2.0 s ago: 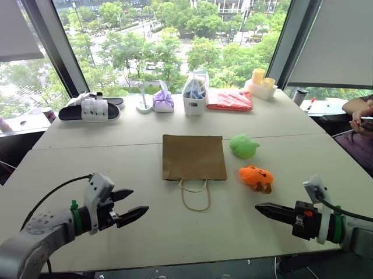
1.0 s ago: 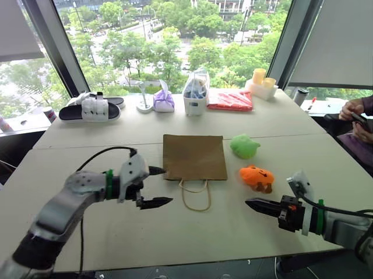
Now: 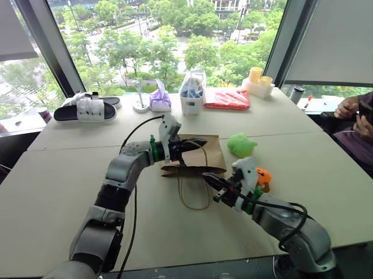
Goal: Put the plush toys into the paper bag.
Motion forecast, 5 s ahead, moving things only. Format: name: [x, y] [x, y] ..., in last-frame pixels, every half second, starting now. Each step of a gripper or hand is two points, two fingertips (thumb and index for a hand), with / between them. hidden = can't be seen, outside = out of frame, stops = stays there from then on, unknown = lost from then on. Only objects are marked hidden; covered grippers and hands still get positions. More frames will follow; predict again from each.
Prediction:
brown paper bag: [193, 156] [195, 158] [195, 163] [196, 161] [197, 160] [198, 159] [199, 159] [200, 157] [199, 153] stops
orange plush toy: [256, 178] [256, 178] [256, 178] [255, 177] [252, 176] [250, 175] [254, 170] [210, 167] [202, 158] [197, 154] [197, 155]
left gripper: [206, 140]/[207, 141] [214, 129]/[216, 130] [218, 127]/[220, 128] [219, 124]/[221, 126] [216, 127]/[217, 128] [212, 130]/[213, 131] [209, 130]/[210, 131] [218, 121]/[220, 123] [207, 107]/[209, 108] [204, 103]/[206, 104] [203, 102]/[205, 103]
right gripper: [202, 175]/[203, 173] [186, 164]/[188, 163] [188, 169]/[190, 167] [203, 173]/[208, 168] [223, 177]/[232, 170] [243, 182]/[256, 171] [254, 176]/[263, 170] [209, 173]/[217, 166] [199, 163]/[210, 155] [236, 151]/[250, 143] [239, 142]/[247, 141]

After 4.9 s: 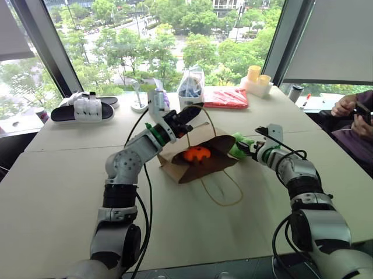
brown paper bag: [198, 153] [199, 153] [200, 152] [201, 152] [203, 152] [205, 151] [205, 151] [212, 151] [220, 158] stops
orange plush toy: [196, 155] [197, 155] [202, 153] [204, 153] [204, 153] [204, 153] [203, 153] hidden hidden hidden hidden
green plush toy: [240, 146] [248, 143] [242, 144] [220, 148] [216, 149] [217, 150] [218, 150] [210, 151] [216, 156] stops
left gripper: [203, 102]/[205, 103] [203, 100]/[205, 102] [210, 90]/[212, 91] [212, 89]/[214, 90] [210, 90]/[211, 91] [206, 90]/[207, 92] [202, 91]/[204, 92] [194, 93]/[196, 95] [199, 99]/[201, 101] [174, 122]/[175, 124] [181, 145]/[191, 153]
right gripper: [236, 143]/[245, 141] [249, 140]/[255, 139] [244, 140]/[250, 140] [220, 140]/[225, 138] [230, 150]/[235, 148] [251, 162]/[254, 161] [267, 166]/[268, 165] [269, 121]/[271, 120] [263, 120]/[265, 118] [257, 152]/[259, 151] [231, 167]/[233, 166]
hand on the right: [360, 116]/[356, 115] [362, 117]/[357, 115] [358, 116]/[353, 115] [358, 116]/[353, 114] [360, 117]/[355, 115] [363, 118]/[358, 116] [363, 118]/[358, 116] [366, 122]/[359, 118] [361, 118]/[356, 116] stops

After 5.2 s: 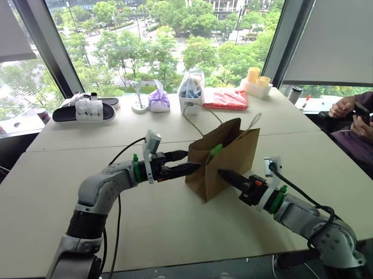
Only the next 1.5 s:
brown paper bag: [222, 160] [223, 160] [233, 160] [235, 158]
left gripper: [189, 153]/[202, 165] [204, 153]/[215, 171] [214, 153]/[217, 155] [210, 145]/[216, 155]
right gripper: [218, 171]/[220, 170] [212, 170]/[213, 169] [216, 193]/[218, 192] [219, 206]/[221, 204]

